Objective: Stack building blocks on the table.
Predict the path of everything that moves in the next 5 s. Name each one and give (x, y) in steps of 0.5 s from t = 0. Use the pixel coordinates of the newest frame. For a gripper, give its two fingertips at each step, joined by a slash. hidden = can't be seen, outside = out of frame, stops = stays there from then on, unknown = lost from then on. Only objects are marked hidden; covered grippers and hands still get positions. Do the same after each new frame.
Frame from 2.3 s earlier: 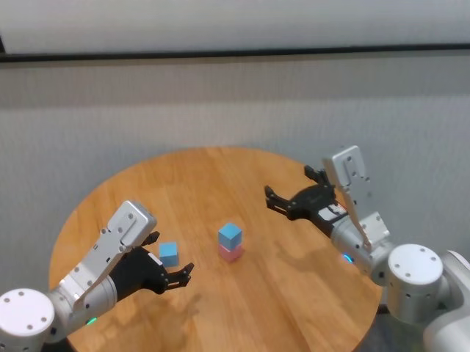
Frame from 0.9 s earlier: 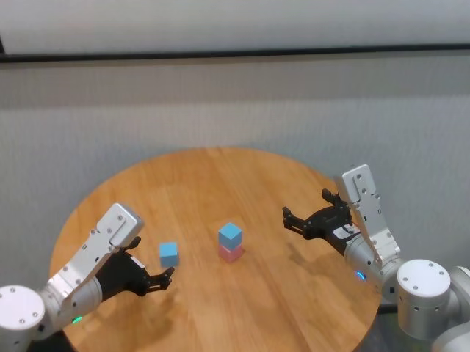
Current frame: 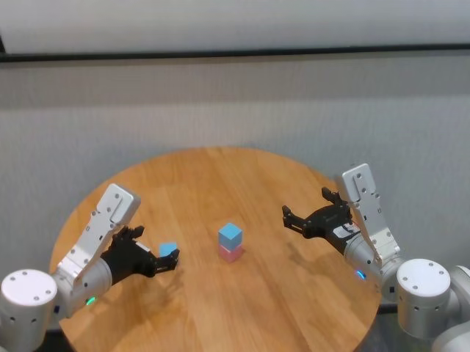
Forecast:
light blue cube: (168, 254) (168, 254) (168, 254) (168, 254) (168, 254) (168, 254) (168, 255) (169, 255) (166, 249) (171, 227) (194, 214)
robot's left gripper: (142, 227)/(175, 249) (148, 235)/(181, 256) (152, 239)/(185, 259) (155, 239)/(187, 259) (158, 238)/(190, 259) (159, 238)/(190, 258) (162, 240)/(188, 256) (165, 241)/(184, 253) (162, 233)/(180, 245) (166, 210)/(184, 224) (193, 197)/(212, 213)

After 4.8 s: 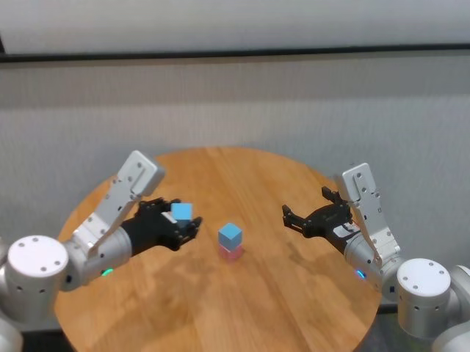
light blue cube: (182, 215) (211, 212) (223, 215) (233, 218) (233, 216) (235, 216) (235, 218) (234, 219) stops
robot's left gripper: (181, 200)/(200, 216) (210, 196)/(228, 212) (227, 198)/(244, 215) (231, 201)/(249, 217) (231, 201)/(249, 215) (233, 201)/(251, 214) (233, 203)/(252, 216) (232, 205)/(250, 217) (230, 205)/(248, 217) (230, 206)/(248, 218) (231, 209)/(249, 221)

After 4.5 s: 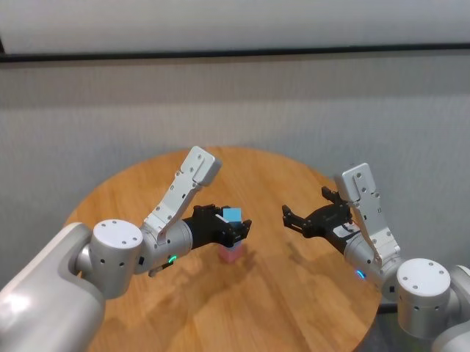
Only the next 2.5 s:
robot's left gripper: (230, 206)/(248, 218) (231, 209)/(249, 221) (229, 208)/(249, 221) (224, 203)/(251, 221) (209, 185)/(243, 206) (174, 166)/(210, 188)

